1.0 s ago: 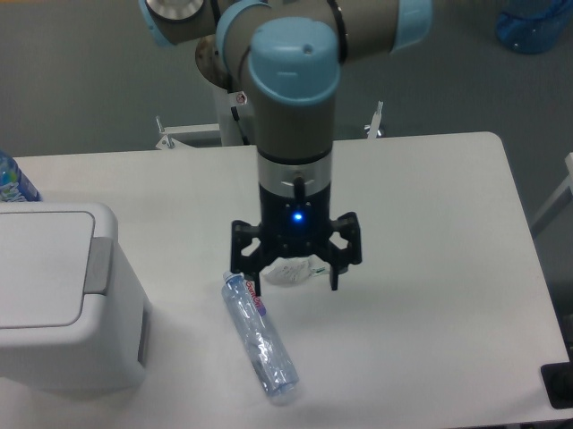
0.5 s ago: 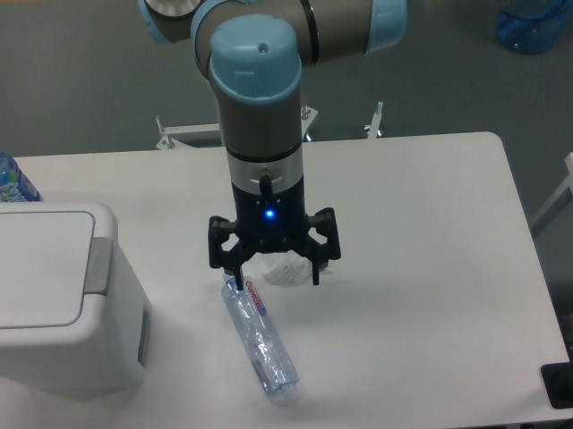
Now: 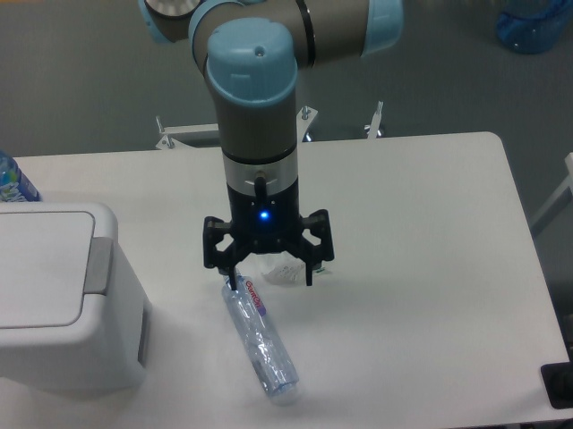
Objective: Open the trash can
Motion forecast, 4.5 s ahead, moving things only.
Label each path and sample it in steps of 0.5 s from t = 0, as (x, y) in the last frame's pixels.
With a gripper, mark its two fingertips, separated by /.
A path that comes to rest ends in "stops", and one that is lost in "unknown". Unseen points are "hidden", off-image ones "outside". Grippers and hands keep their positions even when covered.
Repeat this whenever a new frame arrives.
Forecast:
gripper: (309, 279)/(241, 284) (260, 281)/(188, 283) (200, 284)/(128, 278) (188, 276)/(115, 270) (185, 276)/(113, 269) (183, 276)/(112, 269) (177, 276)/(107, 269) (204, 274)/(130, 268) (330, 252)/(261, 257) (414, 232)/(347, 238)

